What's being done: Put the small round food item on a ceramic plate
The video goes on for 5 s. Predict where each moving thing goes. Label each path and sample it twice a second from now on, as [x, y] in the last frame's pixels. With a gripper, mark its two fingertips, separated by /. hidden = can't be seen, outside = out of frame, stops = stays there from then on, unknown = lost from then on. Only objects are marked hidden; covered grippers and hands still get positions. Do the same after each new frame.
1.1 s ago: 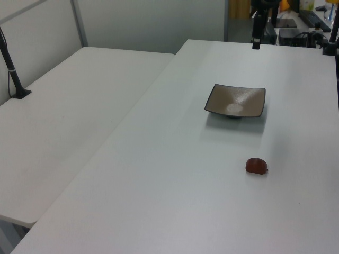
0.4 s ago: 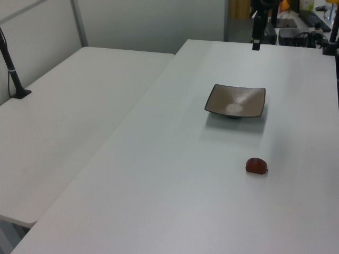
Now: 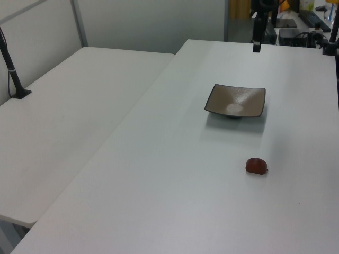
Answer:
small round reddish-brown food item: [256, 166] [256, 166] [256, 166] [256, 166] [256, 166] [256, 166] [256, 166] [256, 165] [254, 158] [246, 137] [238, 92]
gripper: [260, 42]/[257, 52] [262, 57]/[260, 67] [268, 80]/[267, 92] [266, 108]/[264, 123] [264, 134]/[261, 149] [262, 147]/[259, 162] [260, 153]/[257, 168] [260, 157]/[259, 172] [259, 165]/[258, 169] [248, 141]/[248, 144] [239, 93]/[238, 95]

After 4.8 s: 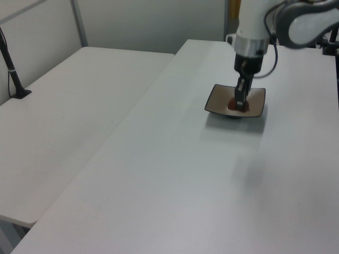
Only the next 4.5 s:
small round reddish-brown food item: [238, 104] [238, 73] [242, 66] [237, 79] [232, 98] [232, 105] stops
gripper: [242, 109]/[240, 112] [241, 75]/[240, 77] [244, 69]/[244, 71] [239, 82]/[239, 84] [235, 99]/[234, 102] [235, 106]/[234, 110] [236, 97]/[234, 107] [236, 68]/[232, 79] [250, 36]/[244, 44] [257, 25]/[252, 32]

